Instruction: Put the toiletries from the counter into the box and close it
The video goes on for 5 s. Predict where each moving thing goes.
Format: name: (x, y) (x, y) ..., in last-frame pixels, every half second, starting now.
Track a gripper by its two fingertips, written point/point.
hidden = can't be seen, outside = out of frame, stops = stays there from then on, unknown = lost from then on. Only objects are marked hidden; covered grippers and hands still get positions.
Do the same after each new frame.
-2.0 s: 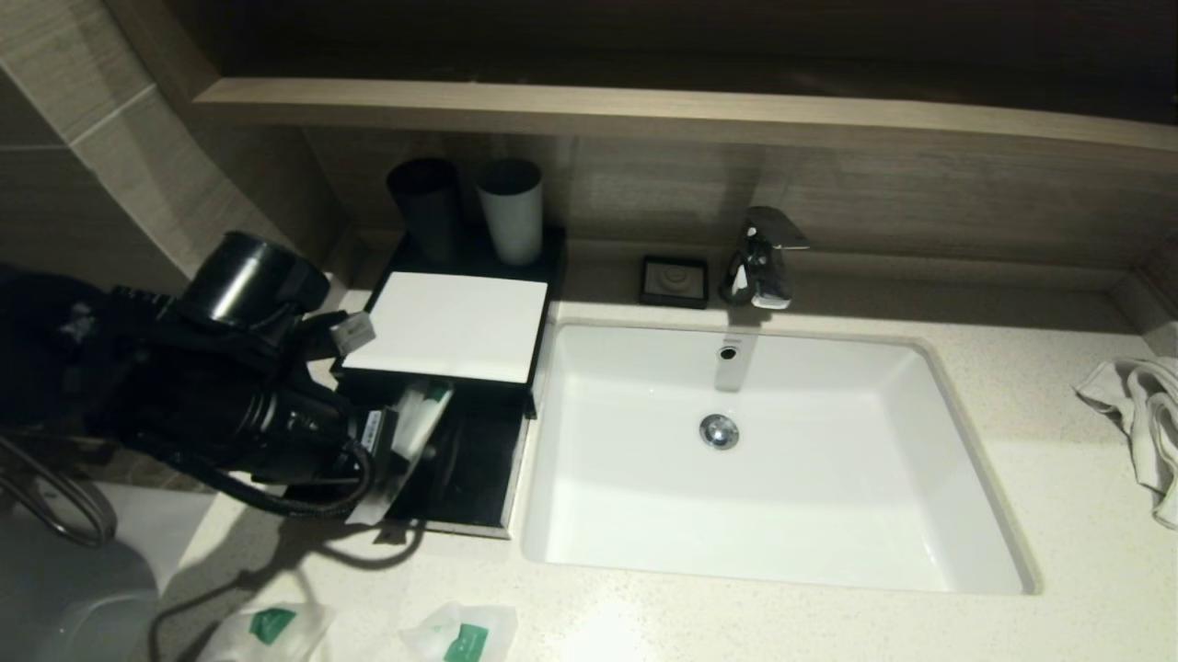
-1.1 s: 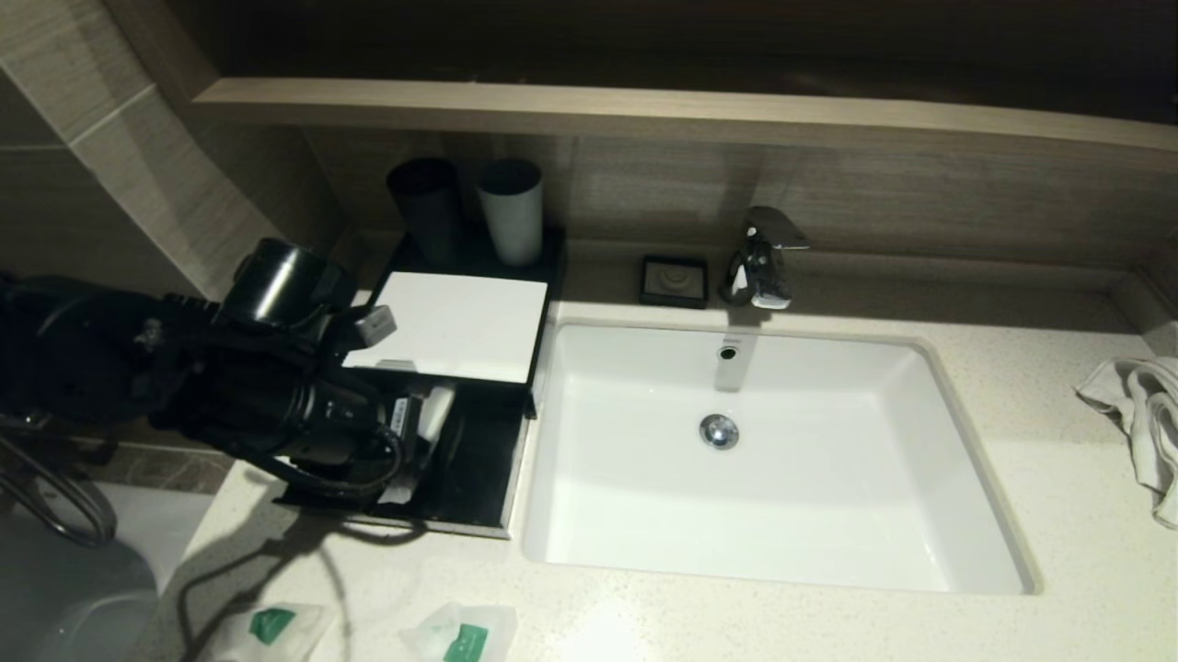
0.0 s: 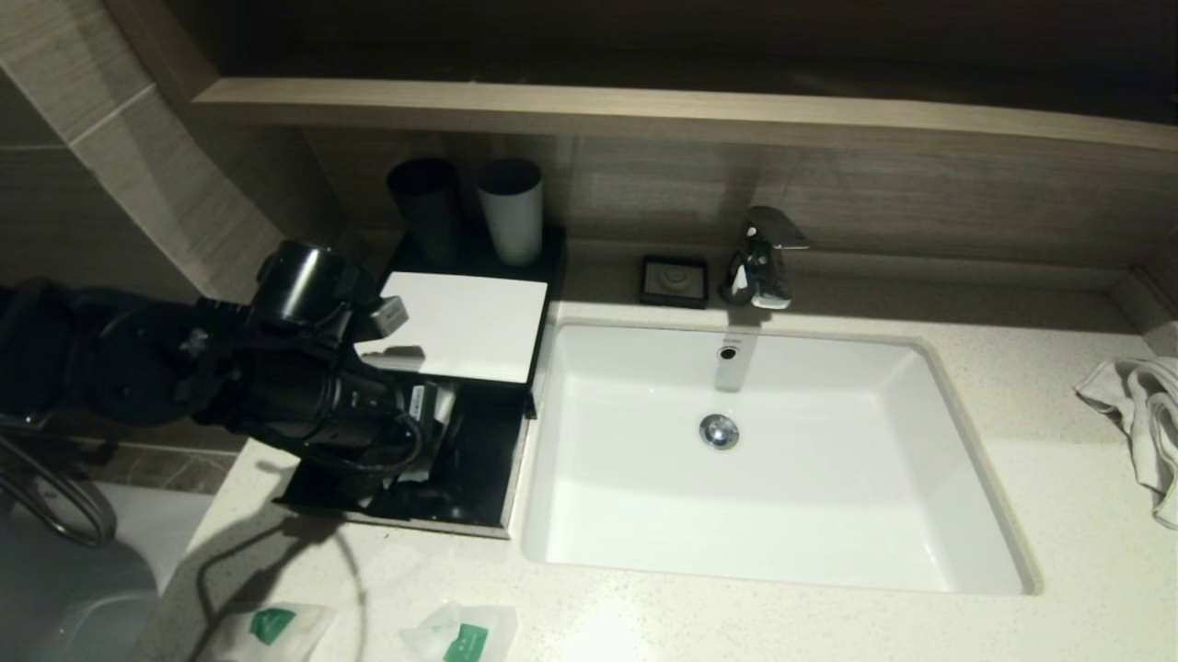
robot's left gripper: (432, 429)/(435, 429) (415, 428)/(450, 427) (384, 406)/(454, 404) (381, 413)/(432, 415) (383, 523)/(385, 523) (377, 613)/(379, 614) (402, 645)/(404, 647) outside outside outside (425, 645)/(427, 647)

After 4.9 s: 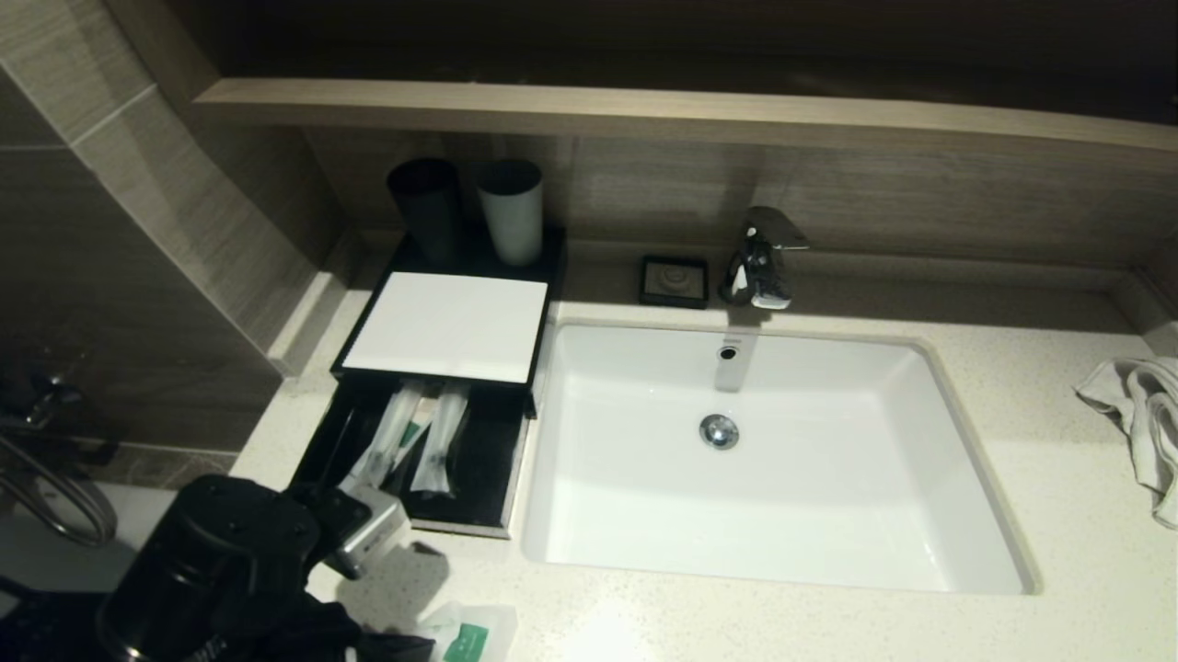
small white packet with green label: (458, 642) (458, 642) (458, 642) (458, 642) (458, 642) (458, 642) (458, 642) (458, 641) (457, 638) (453, 634) (437, 621)
robot's left gripper: (424, 644)/(426, 646) (427, 643)/(429, 645) (419, 634)/(443, 650) (404, 616)/(472, 660) (406, 603)/(490, 656) (403, 598)/(494, 653) (398, 596)/(488, 660) (395, 595)/(485, 660) (394, 598)/outside (419, 619)/(456, 646) (428, 625)/(430, 626)

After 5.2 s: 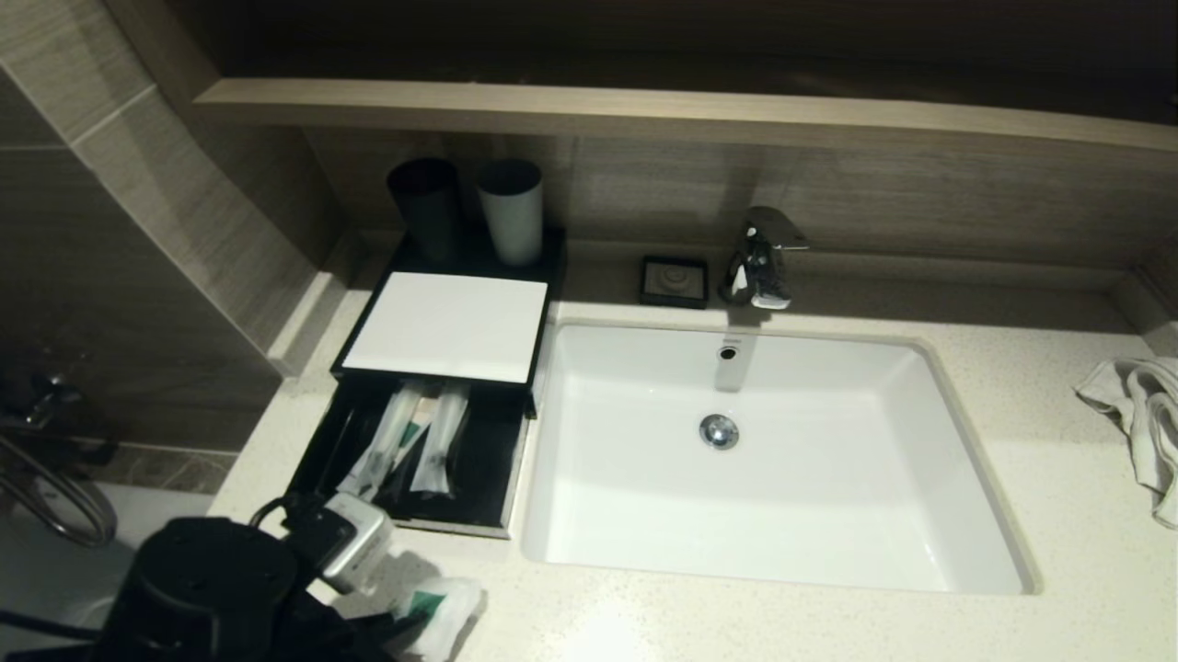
small white packet with green label: (431, 616) (425, 562) (458, 484) (465, 471) (472, 457) (476, 445) (475, 435) (474, 424) (473, 415) stops
robot's left gripper: (417, 615)/(420, 617) (410, 557)/(412, 559) (446, 483)/(449, 484) (466, 460)/(468, 461) (463, 451)/(466, 452) (470, 441)/(472, 442) (478, 433)/(481, 433) (479, 419)/(481, 420) (482, 409)/(484, 409) (469, 403)/(494, 408) (447, 396)/(513, 408)

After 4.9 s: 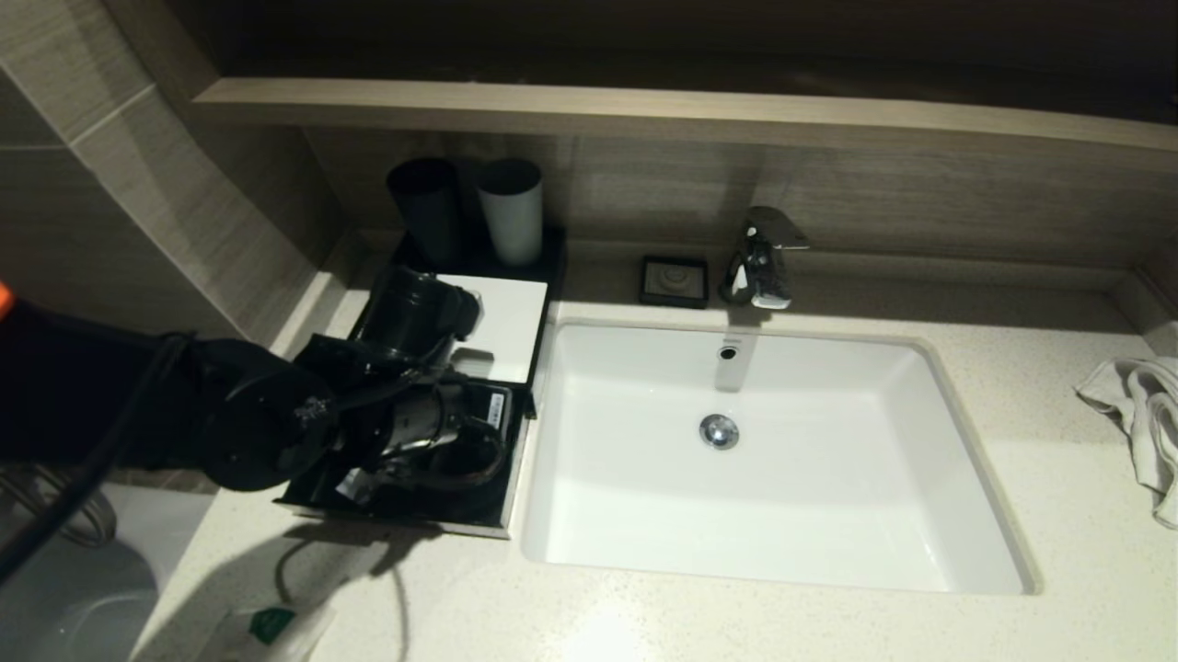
robot's left gripper: (453, 397)/(511, 408) (436, 391)/(516, 405) (422, 390)/(512, 404) (384, 391)/(480, 406) (342, 434)/(360, 437) (228, 537)/(232, 537) (158, 659)/(161, 660) outside (217, 654)/(220, 654) (238, 652)/(242, 652) (243, 636)/(254, 635)

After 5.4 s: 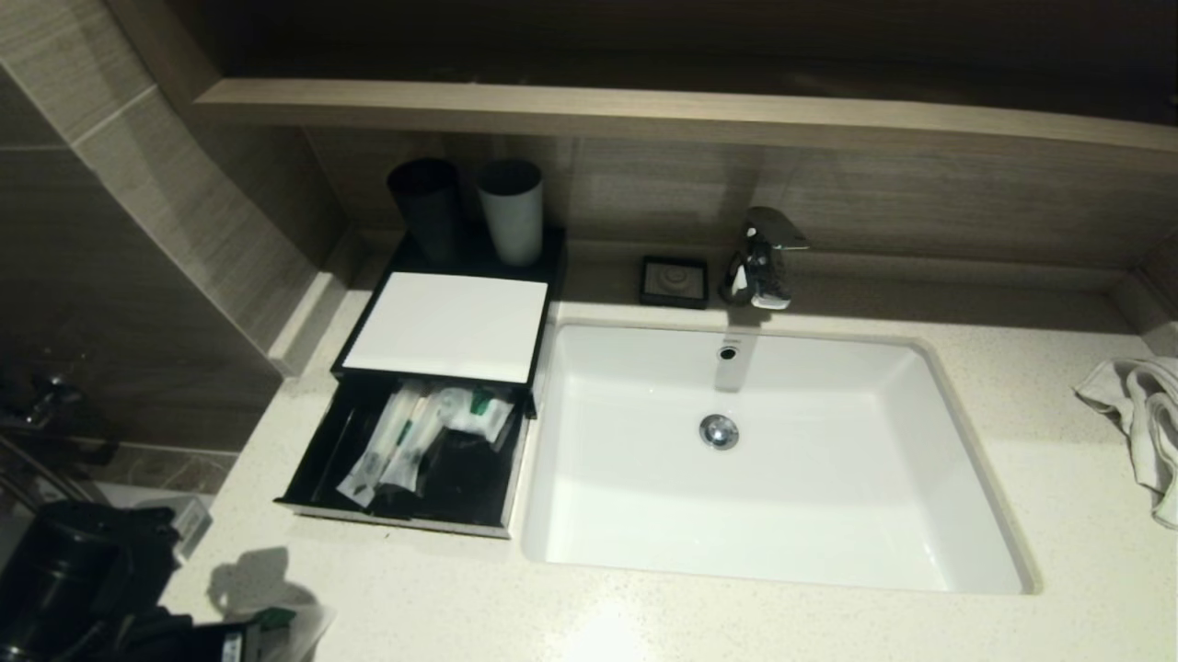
translucent packet with green label: (265, 638) (265, 638) (265, 638) (260, 630) (254, 622) (243, 606) (247, 542) (320, 451) (401, 443) (440, 450) (448, 462)
robot's left gripper: (208, 637)/(282, 631) (199, 638)/(307, 628) (200, 644)/(319, 635) (203, 642)/(319, 633) (251, 641)/(269, 639) (249, 624)/(253, 623) (243, 559)/(247, 558) (316, 454)/(320, 453) (417, 450)/(420, 450) (442, 476)/(446, 476) (447, 476)/(450, 477)

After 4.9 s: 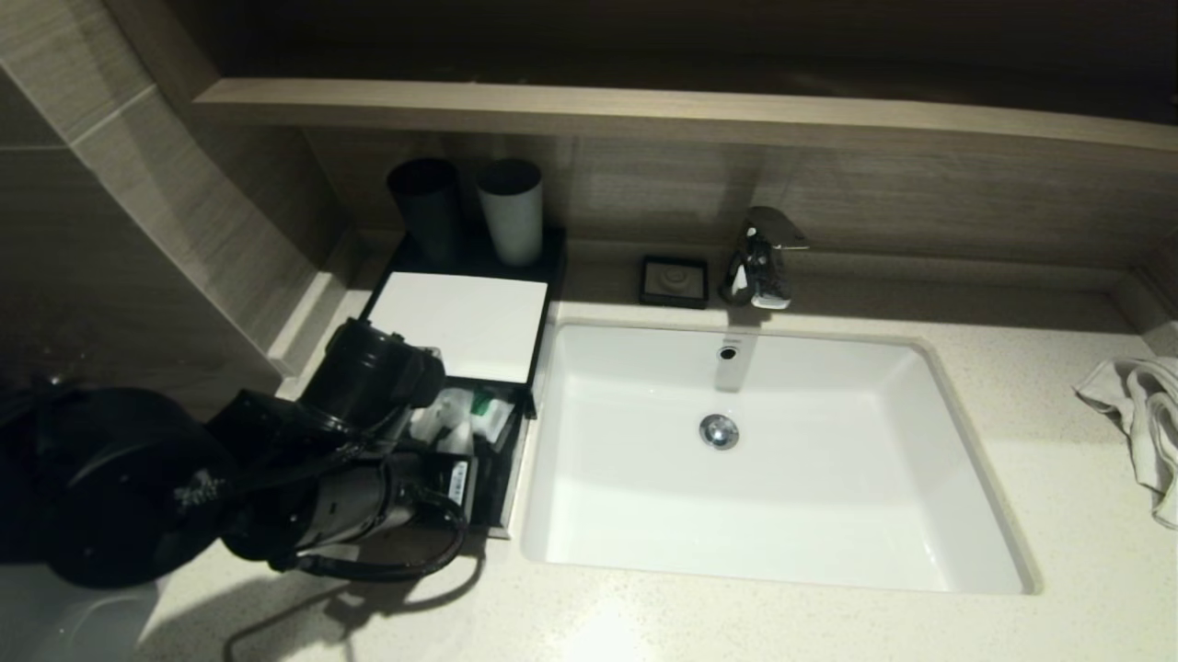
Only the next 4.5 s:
translucent packet with green label: (447, 462) (452, 463) (467, 461) (478, 461) stops
robot's left gripper: (447, 476)/(450, 477) (444, 474)/(459, 476) (421, 455)/(490, 463) (412, 422)/(502, 429) (424, 409)/(495, 414) (455, 412)/(458, 412) (453, 418)/(456, 418) (459, 415)/(461, 416) stops

